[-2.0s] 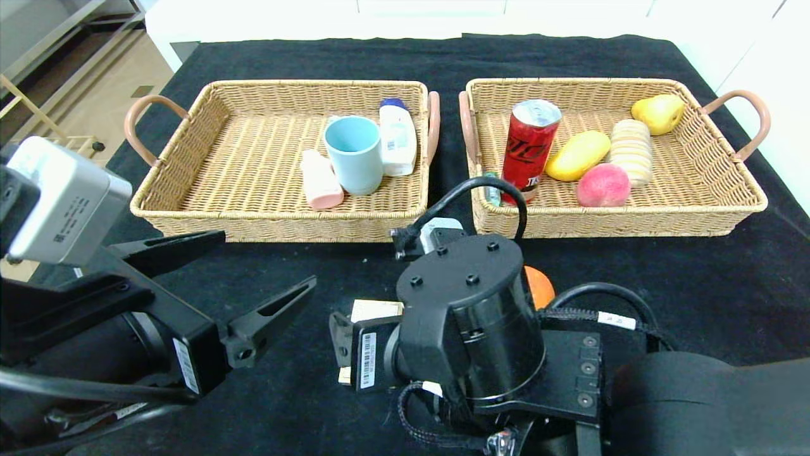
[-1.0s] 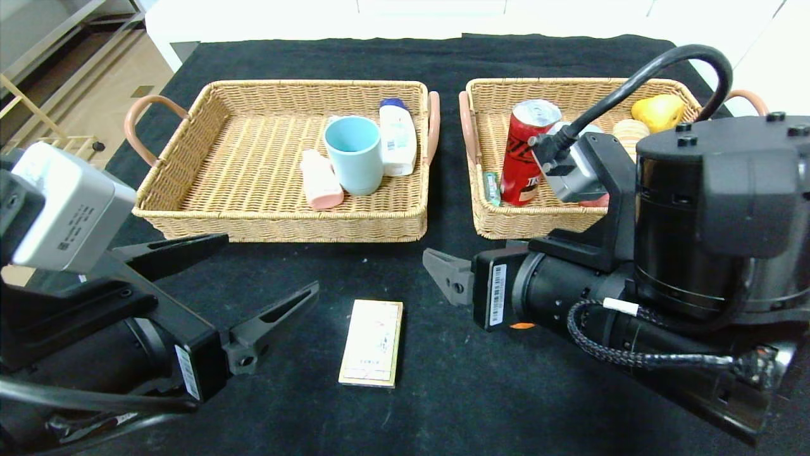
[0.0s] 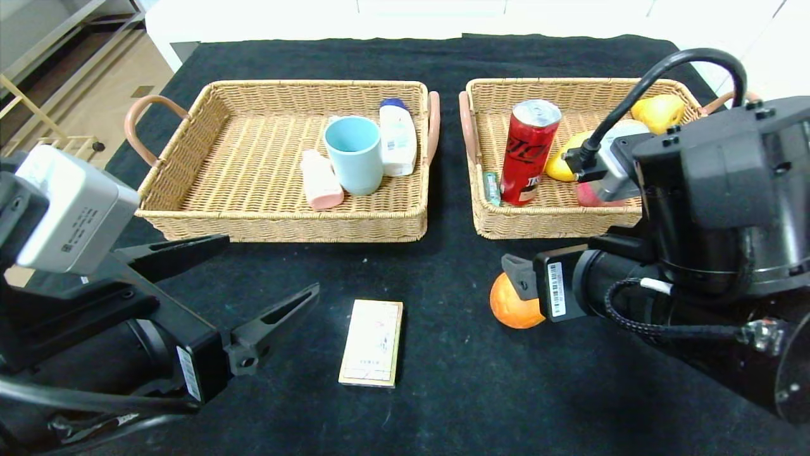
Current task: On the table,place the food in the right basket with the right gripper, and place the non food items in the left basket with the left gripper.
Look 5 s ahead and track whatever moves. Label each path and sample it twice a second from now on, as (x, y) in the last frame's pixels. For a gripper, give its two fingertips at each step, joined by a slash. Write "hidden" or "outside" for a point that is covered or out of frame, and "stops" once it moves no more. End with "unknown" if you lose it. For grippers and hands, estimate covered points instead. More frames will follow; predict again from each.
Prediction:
orange: (521, 298) (521, 298) (521, 298) hidden hidden hidden hidden (539, 288) (589, 272) (636, 233) (660, 194)
robot's left gripper: (228, 237)/(313, 286) (227, 236)/(313, 285) (227, 236)/(313, 285) (229, 239)/(314, 289) (230, 240)/(314, 290) (233, 243)/(317, 294) (234, 244)/(318, 294) (235, 244)/(318, 294) (242, 248)/(325, 297) stops
robot's right gripper: (509, 258)/(594, 243) (494, 276)/(574, 267) (485, 286)/(561, 279) (479, 283)/(553, 279) (492, 283)/(544, 280) (493, 285)/(544, 282) (492, 285)/(543, 282) (503, 275)/(558, 270) (553, 260)/(614, 252) (595, 227)/(658, 220) (627, 176)/(687, 172)

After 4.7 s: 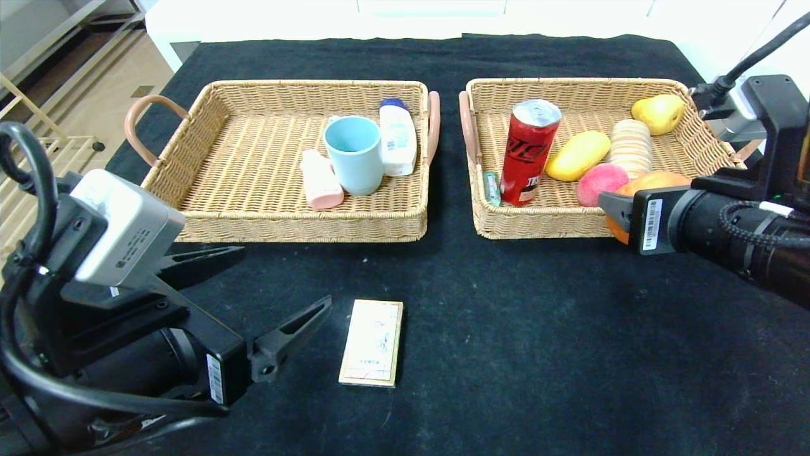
orange: (653, 209) (666, 182) (679, 154) (679, 157) (678, 164) stops
robot's left gripper: (244, 250)/(326, 299) (249, 253)/(329, 302) (249, 253)/(330, 302) (247, 252)/(328, 302) (248, 255)/(329, 304) (250, 255)/(330, 305) (247, 254)/(328, 304) (249, 256)/(330, 306) (254, 262)/(333, 313) (260, 269)/(337, 322) (258, 269)/(336, 322)
robot's right gripper: (610, 194)/(671, 189) (641, 158)/(700, 156) (649, 141)/(703, 142) (657, 137)/(709, 139) (651, 141)/(711, 144) (645, 143)/(713, 146) (645, 141)/(718, 142) (618, 164)/(687, 156) (607, 244)/(658, 211) (605, 340)/(635, 274) (608, 350)/(640, 285)

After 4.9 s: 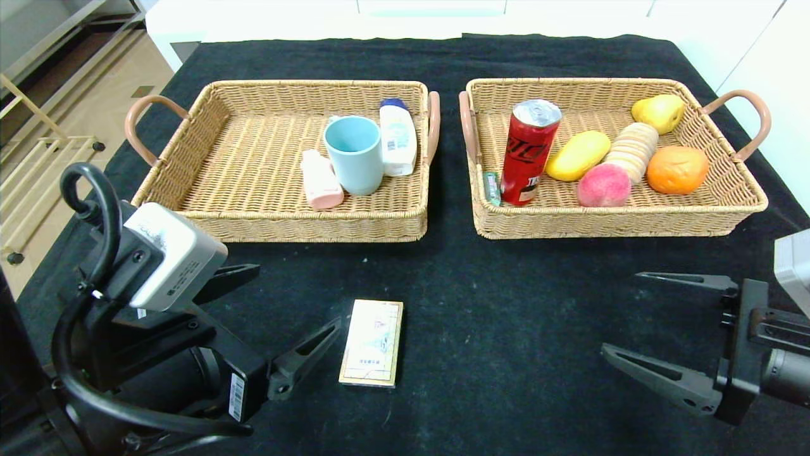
robot's left gripper: (258, 267)/(336, 320) (258, 265)/(336, 317) (268, 267)/(353, 302) (309, 302)/(394, 322) (318, 321)/(400, 333) (324, 323)/(402, 337) (335, 334)/(411, 351) (336, 336)/(412, 353) (337, 338)/(412, 355) (351, 343)/(396, 354) (351, 344)/(395, 354)
robot's right gripper: (608, 345)/(640, 279) (607, 362)/(639, 298) (610, 363)/(641, 299) (606, 368)/(637, 303) (605, 372)/(635, 305) (602, 381)/(630, 311) (598, 389)/(626, 317) (595, 393)/(622, 320) (594, 395)/(621, 322) stops

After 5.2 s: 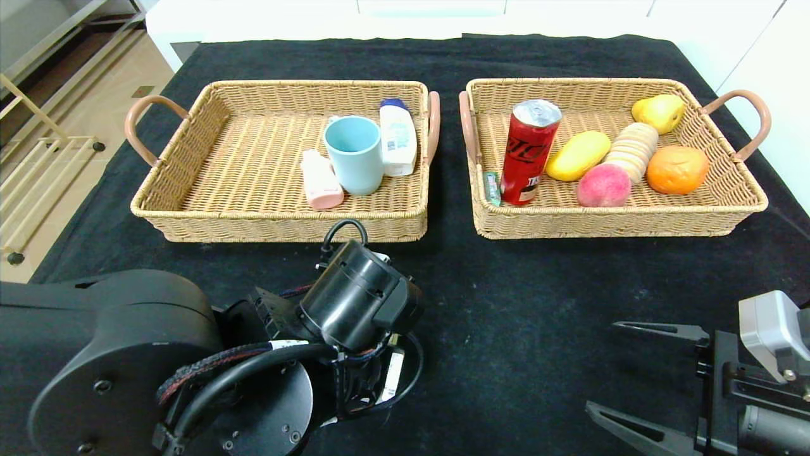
small cream card box: (371, 343) (363, 334) (337, 301) (272, 242) (214, 166) (194, 115) (220, 120) (249, 156) (254, 166) (257, 173) (258, 177)
robot's left gripper: (351, 344)/(395, 354) (343, 336)/(388, 345) (313, 304)/(361, 310) (248, 249)/(299, 249) (176, 165)/(227, 160) (165, 114)/(210, 109) (208, 133)/(248, 131) (232, 164)/(268, 162) (230, 169)/(277, 167) (221, 169)/(278, 167) (187, 165)/(256, 162)

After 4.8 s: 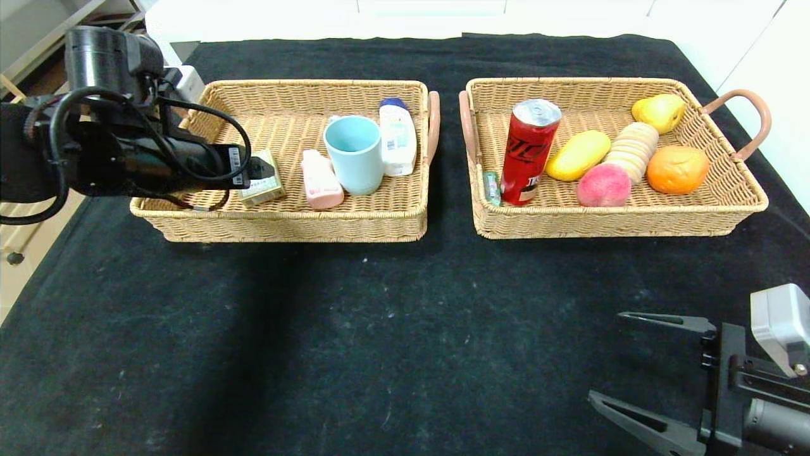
robot's left gripper: (204, 169)/(267, 166) (161, 176)/(241, 175) (102, 231)/(195, 239) (14, 267)/(116, 276) outside outside outside outside outside outside outside
robot's right gripper: (595, 390)/(623, 318) (599, 377)/(629, 306) (615, 338)/(651, 277) (677, 331)/(722, 277) outside outside outside outside outside outside outside

